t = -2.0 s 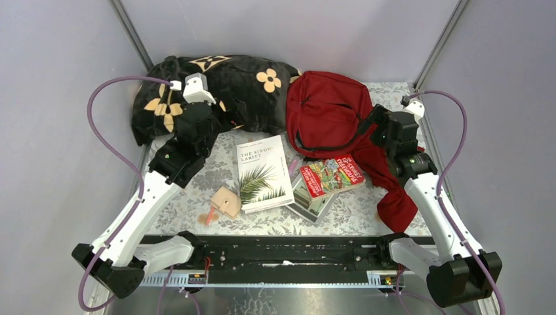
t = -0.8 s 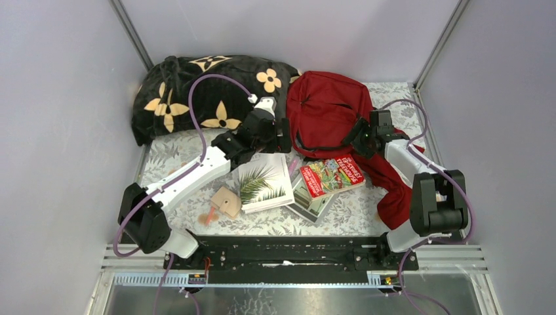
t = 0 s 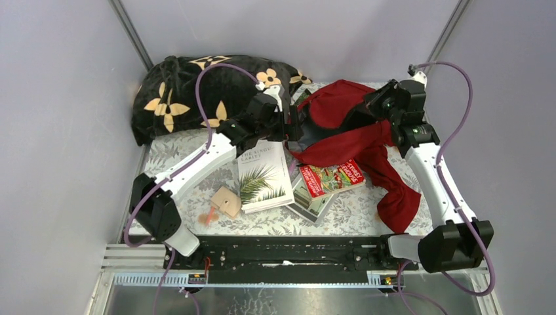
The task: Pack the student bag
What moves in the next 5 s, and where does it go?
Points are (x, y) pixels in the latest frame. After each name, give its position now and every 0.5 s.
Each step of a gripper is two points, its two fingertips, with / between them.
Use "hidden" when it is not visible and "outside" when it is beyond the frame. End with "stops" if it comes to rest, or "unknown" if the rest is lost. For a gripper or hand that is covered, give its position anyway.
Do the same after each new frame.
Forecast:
red backpack: (339, 122) (342, 125) (343, 124) (349, 118) (355, 116) (357, 116) (360, 112) (349, 138) (346, 138) (344, 133) (324, 87)
robot's left gripper: (278, 132)/(301, 132) (275, 152)/(295, 147) (298, 147)/(301, 146) (317, 112)/(317, 112) (329, 101)/(329, 101) (326, 105)/(326, 105) (329, 99)/(329, 99) (323, 152)/(338, 153) (307, 138)/(325, 140) (311, 148)/(312, 148) (306, 83)/(306, 83)
robot's right gripper: (366, 96)/(366, 96) (346, 147)/(357, 155) (347, 132)/(366, 143) (340, 126)/(363, 131) (346, 131)/(366, 136) (363, 99)/(363, 99) (362, 82)/(362, 82) (340, 124)/(361, 132) (379, 149)/(396, 168) (369, 161)/(369, 161) (378, 66)/(378, 66)

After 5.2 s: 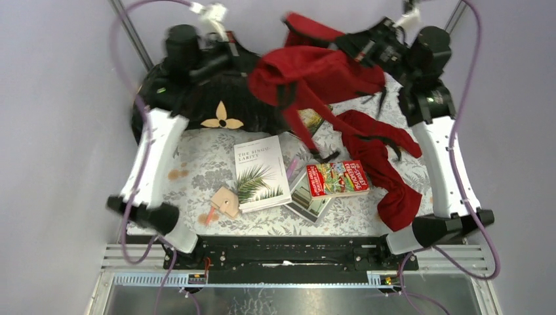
red backpack: (318, 71) (186, 103) (207, 165) (200, 154) (200, 156) (208, 165) stops
red illustrated paperback: (338, 179) (338, 179) (338, 179) (338, 179) (338, 179) (338, 179) (338, 179) (338, 179) (347, 173) (362, 160) (375, 155)
robot's left gripper: (262, 58)/(262, 58) (164, 80)/(164, 80) (206, 149)/(206, 149) (195, 131)/(195, 131) (197, 128)/(197, 128) (196, 116)/(218, 106) (297, 131)/(317, 137) (295, 149)/(314, 154) (309, 151)/(327, 155) (319, 167)/(336, 169) (316, 151)/(337, 155)
robot's right gripper: (336, 39)/(336, 39) (209, 86)/(209, 86) (219, 127)/(219, 127) (231, 118)/(247, 121) (288, 129)/(305, 132) (324, 144)/(342, 152) (337, 155)/(353, 165) (352, 171)/(370, 185) (352, 184)/(363, 203) (358, 171)/(359, 173) (394, 152)/(397, 154)

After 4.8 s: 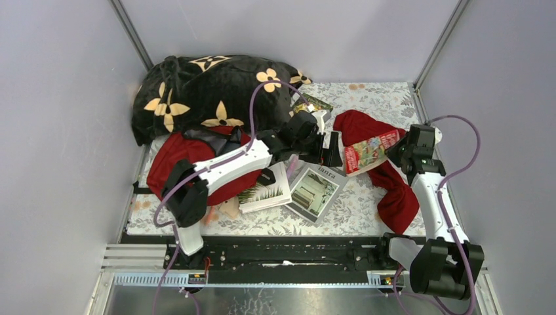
white palm-leaf book: (262, 173) (262, 173) (262, 173) (262, 173) (262, 173) (262, 171) (262, 167) (263, 164) (264, 164) (269, 163) (274, 159)
red illustrated paperback: (373, 152) (377, 160) (374, 165) stops
robot's left gripper: (319, 158)/(340, 161) (300, 151)/(322, 154) (296, 165)/(318, 168) (291, 168)/(314, 173) (236, 149)/(261, 146) (233, 178)/(255, 172) (236, 174)/(255, 165) (225, 164)/(242, 152) (226, 168)/(243, 155) (227, 169)/(243, 156) (226, 161)/(243, 149)
robot's right gripper: (388, 151)/(390, 153) (388, 152)/(408, 168) (384, 147)/(403, 164) (332, 188)/(349, 200) (291, 177)/(308, 187) (274, 179)/(288, 191) (275, 179)/(281, 185) (274, 171)/(282, 178) (275, 176)/(281, 182) (277, 176)/(282, 182) (284, 175)/(289, 179)

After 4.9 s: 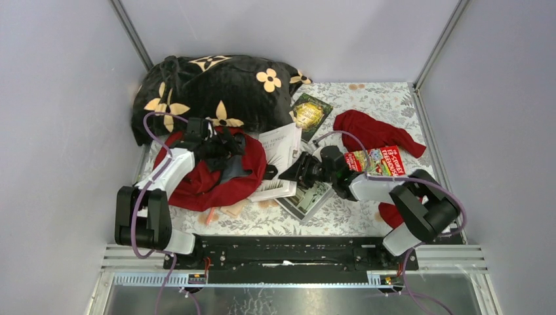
white palm-leaf book: (272, 162) (288, 144) (299, 127) (288, 118) (276, 108) (271, 101) (269, 99) (268, 100) (278, 105) (316, 135) (318, 146)
robot's left gripper: (227, 164)/(244, 152) (226, 140)/(244, 131) (266, 133)/(272, 125) (275, 124)/(272, 119) (267, 106)/(266, 100) (258, 93)/(258, 87) (257, 95)/(257, 89) (261, 98)/(262, 93) (246, 110)/(255, 98) (220, 152)/(240, 145) (212, 164)/(226, 161)
robot's right gripper: (279, 176)/(284, 180) (316, 161)/(323, 164) (310, 157)/(313, 157) (303, 158)/(302, 159) (318, 144)/(320, 151) (310, 132)/(309, 140) (300, 119)/(298, 126) (286, 110)/(284, 117) (292, 115)/(290, 119) (330, 140)/(333, 144) (329, 149)/(333, 153)

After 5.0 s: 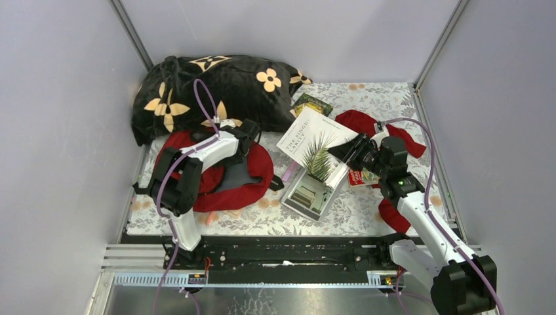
red backpack: (215, 171) (217, 163) (214, 167) (214, 167) (214, 168) (205, 165) (186, 162) (212, 162) (211, 169) stops
white palm-leaf book: (318, 147) (309, 151) (283, 170) (280, 167) (257, 176) (229, 167) (208, 161) (229, 161) (230, 167) stops
robot's left gripper: (213, 164)/(225, 161) (216, 142)/(216, 142) (224, 152)/(224, 152) (221, 155)/(221, 155) (216, 151)/(216, 151) (219, 149)/(219, 149) (220, 151)/(220, 151) (248, 149)/(248, 149) (228, 140)/(249, 147) (230, 137)/(255, 137) (239, 159)/(262, 161)
robot's right gripper: (329, 149)/(333, 153) (323, 153)/(326, 156) (303, 169)/(304, 174) (299, 165)/(300, 170) (274, 169)/(277, 174) (239, 156)/(243, 161) (215, 158)/(218, 163) (242, 161)/(244, 166) stops

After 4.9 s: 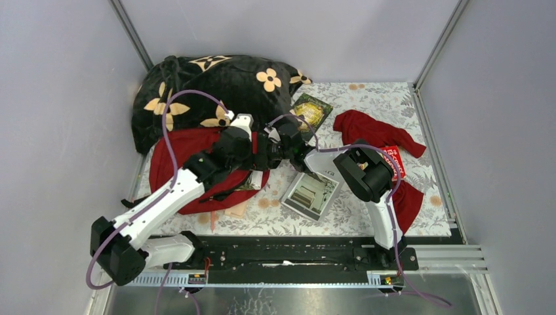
red backpack: (208, 171) (208, 169) (194, 171) (196, 180) (211, 172) (220, 173) stops
white palm-leaf book: (227, 167) (227, 167) (218, 168) (225, 176) (237, 165) (248, 167) (255, 167) (246, 167) (226, 169) (212, 171) (208, 171)
robot's left gripper: (240, 156)/(265, 158) (244, 158)/(245, 158) (213, 131)/(213, 131) (220, 140)/(220, 140) (238, 126)/(238, 126) (231, 143)/(231, 143) (225, 141)/(225, 141) (232, 133)/(232, 133) (240, 133)/(240, 133) (242, 143)/(242, 143) (236, 139)/(236, 139)
robot's right gripper: (239, 163)/(243, 167) (239, 162)/(242, 166) (226, 160)/(228, 164) (229, 173)/(231, 178) (248, 166)/(250, 170) (258, 167)/(262, 169) (267, 164)/(271, 165) (260, 163)/(263, 167) (231, 167)/(234, 172) (217, 174)/(221, 178) (217, 178)/(231, 183)

